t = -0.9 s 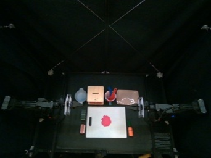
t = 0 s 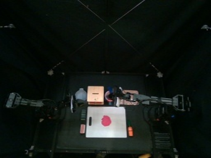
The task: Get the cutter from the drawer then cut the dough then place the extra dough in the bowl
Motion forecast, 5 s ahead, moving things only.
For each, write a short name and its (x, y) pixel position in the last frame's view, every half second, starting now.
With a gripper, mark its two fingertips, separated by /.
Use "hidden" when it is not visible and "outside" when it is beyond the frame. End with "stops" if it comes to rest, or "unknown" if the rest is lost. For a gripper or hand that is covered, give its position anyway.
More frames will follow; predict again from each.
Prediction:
left gripper: (84, 105)/(84, 105) (88, 105)/(88, 106) (91, 106)/(92, 106) (94, 106)/(95, 107) (96, 106)/(97, 108) (94, 105)/(96, 106) (94, 103)/(96, 105) stops
right gripper: (112, 104)/(112, 104) (105, 100)/(105, 100) (99, 97)/(99, 96) (96, 96)/(96, 95) stops

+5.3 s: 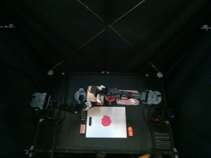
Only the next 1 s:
left gripper: (95, 103)/(96, 104) (95, 105)/(96, 106) (96, 108)/(97, 108)

